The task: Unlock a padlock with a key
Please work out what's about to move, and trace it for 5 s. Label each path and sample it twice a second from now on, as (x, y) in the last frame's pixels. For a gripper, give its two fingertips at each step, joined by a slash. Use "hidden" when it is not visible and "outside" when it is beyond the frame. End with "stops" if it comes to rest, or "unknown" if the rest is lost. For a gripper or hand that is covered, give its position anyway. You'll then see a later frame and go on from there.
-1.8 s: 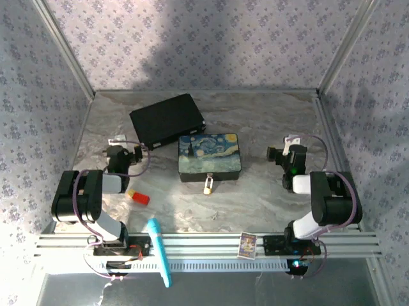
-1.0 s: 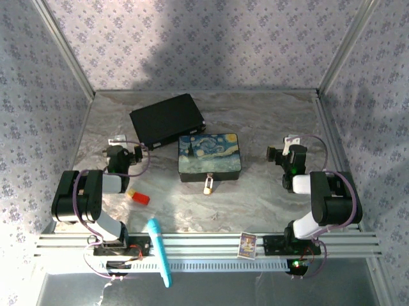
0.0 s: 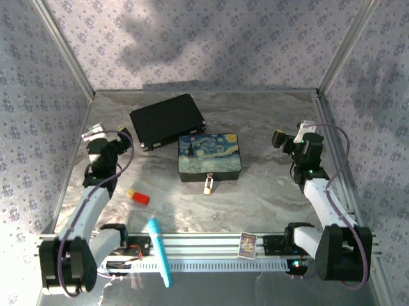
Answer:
small metal key: (215, 216) (215, 216) hidden hidden hidden hidden hidden (216, 197) (211, 195) (212, 193) (210, 187)
robot's left gripper: (98, 138)/(119, 127) (149, 165)/(168, 157) (171, 182)/(189, 178) (171, 184)/(190, 180) (171, 183)/(190, 179) (170, 185)/(189, 180) (179, 184)/(191, 178) (196, 185)/(206, 179) (210, 185)/(215, 182) (212, 184)/(213, 184) (208, 177)/(208, 177)
robot's right gripper: (279, 132)/(302, 136) (236, 169)/(252, 170) (213, 205)/(227, 202) (207, 214)/(218, 212) (216, 218)/(225, 216) (220, 217)/(222, 217) (221, 213)/(222, 213) (218, 204)/(218, 204) (214, 199)/(214, 199) (215, 196)/(215, 196) (208, 191)/(224, 186)

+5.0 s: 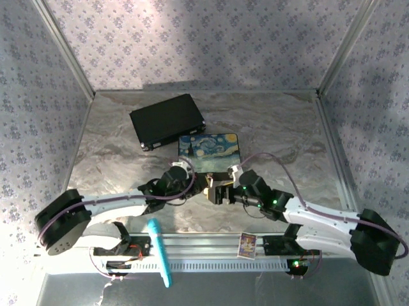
small metal key: (210, 187) (209, 178) (209, 178) (213, 178) (220, 180) (225, 184) (228, 186) (228, 186) (228, 190) (222, 191) (217, 189)
Starry Night tin box: (210, 157) (210, 157) (210, 157) (210, 157) (210, 157) (210, 157) (209, 157) (208, 156) (205, 155) (202, 154) (200, 153)
robot's left gripper: (208, 177)/(208, 177) (207, 163)/(207, 163) (208, 165)/(208, 165) (201, 167)/(207, 163) (191, 174)/(205, 171) (200, 185)/(213, 185) (202, 184)/(211, 184) (210, 185)/(214, 185) (214, 182)/(216, 181) (214, 180)/(216, 179) (213, 180)/(214, 178)
robot's right gripper: (208, 190)/(224, 186) (211, 177)/(216, 175) (211, 177)/(212, 176) (212, 177)/(212, 177) (225, 182)/(225, 182) (230, 186)/(230, 186) (231, 187)/(231, 187) (232, 189)/(232, 189) (232, 195)/(232, 195) (223, 192)/(223, 192) (219, 191)/(219, 191)

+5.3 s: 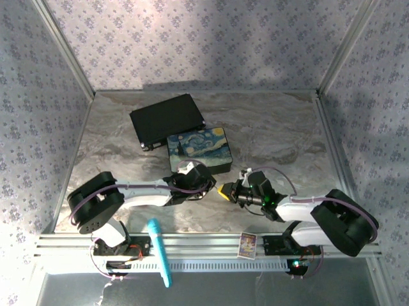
small metal key: (217, 188) (214, 188) (211, 188) (209, 187) (208, 186) (209, 186) (209, 186) (207, 186) (207, 187) (212, 191) (216, 197)
brass padlock: hidden hidden hidden hidden (201, 178) (202, 178) (201, 179) (200, 179) (201, 179) (205, 183) (209, 187)
Starry Night tin box: (199, 153) (197, 152) (193, 151) (191, 150) (191, 150) (191, 150) (192, 151) (192, 152) (193, 152) (200, 155) (207, 160)
robot's left gripper: (213, 179)/(214, 177) (209, 178)/(211, 177) (207, 177)/(208, 176) (204, 177)/(206, 175) (205, 175)/(206, 173) (206, 175)/(207, 174) (206, 176)/(207, 175) (205, 177)/(206, 176) (206, 178)/(207, 177) (210, 179)/(211, 178) (215, 188)/(216, 187)
robot's right gripper: (219, 190)/(219, 190) (215, 189)/(215, 189) (211, 187)/(211, 187) (209, 188)/(209, 188) (209, 186)/(209, 186) (211, 186)/(211, 186) (210, 187)/(210, 187) (209, 187)/(209, 187) (207, 186)/(207, 186) (211, 187)/(216, 191) (218, 186)/(236, 182)

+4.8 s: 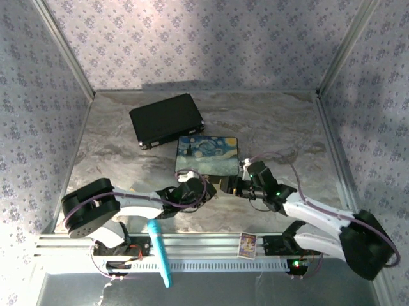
robot's left gripper: (214, 187)/(215, 185) (215, 188)/(217, 187) (217, 188)/(218, 187) (216, 188)/(217, 187) (217, 186)/(218, 185) (215, 189)/(216, 188) (211, 189)/(212, 188) (204, 187)/(206, 186) (198, 186)/(202, 185) (196, 189)/(200, 189) (199, 193)/(204, 195)
robot's right gripper: (219, 184)/(228, 186) (218, 197)/(229, 188) (214, 198)/(219, 193) (216, 197)/(219, 194) (219, 194)/(219, 194) (221, 191)/(235, 185) (229, 167)/(244, 169) (228, 164)/(240, 165) stops

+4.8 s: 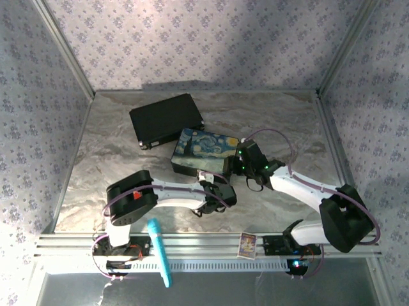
brass padlock: hidden hidden hidden (198, 185) (198, 185) (200, 185) (207, 185) (215, 185) (223, 185) (227, 183) (229, 182)
Starry Night tin box: (204, 156) (204, 156) (204, 156) (204, 156) (204, 156) (205, 156) (210, 156) (215, 156) (219, 155) (220, 153) (221, 150)
robot's left gripper: (197, 192)/(202, 193) (194, 190)/(210, 193) (173, 172)/(196, 170) (163, 177)/(182, 170) (163, 182)/(182, 176) (163, 182)/(182, 175) (165, 167)/(187, 168) (192, 155)/(208, 172) (203, 160)/(210, 172) (207, 163)/(211, 171) (209, 162)/(213, 169)
robot's right gripper: (227, 163)/(240, 164) (228, 163)/(243, 164) (225, 165)/(247, 164) (196, 189)/(215, 184) (194, 192)/(206, 188) (195, 190)/(201, 188) (206, 190)/(208, 190) (212, 190)/(214, 189) (220, 190)/(222, 190) (221, 187)/(222, 187) (225, 182)/(226, 183)

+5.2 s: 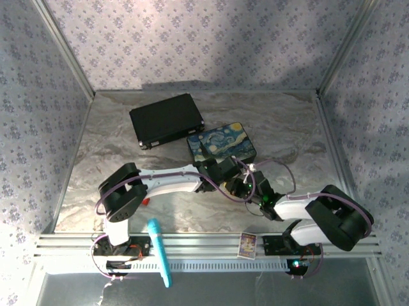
brass padlock: (231, 181) (235, 178) (238, 177) (242, 176) (242, 175) (235, 178) (228, 182) (233, 184) (235, 185) stops
Starry Night tin box: (221, 149) (221, 147) (221, 145) (219, 144) (219, 144) (214, 143) (208, 142) (205, 144) (201, 147) stops
robot's left gripper: (210, 162)/(215, 169) (213, 162)/(217, 168) (215, 162)/(219, 167) (217, 161)/(220, 167) (217, 161)/(220, 167) (208, 157)/(213, 165) (197, 155)/(205, 167) (195, 155)/(205, 171) (184, 157)/(197, 172) (176, 156)/(191, 169) (163, 156)/(182, 167)
robot's right gripper: (226, 181)/(228, 182) (230, 177)/(231, 178) (231, 174)/(232, 175) (233, 168)/(234, 169) (242, 156)/(243, 157) (231, 176)/(232, 177) (224, 185)/(225, 186) (231, 189)/(232, 190) (235, 190)/(241, 192) (236, 191)/(247, 192) (229, 173)/(249, 174)

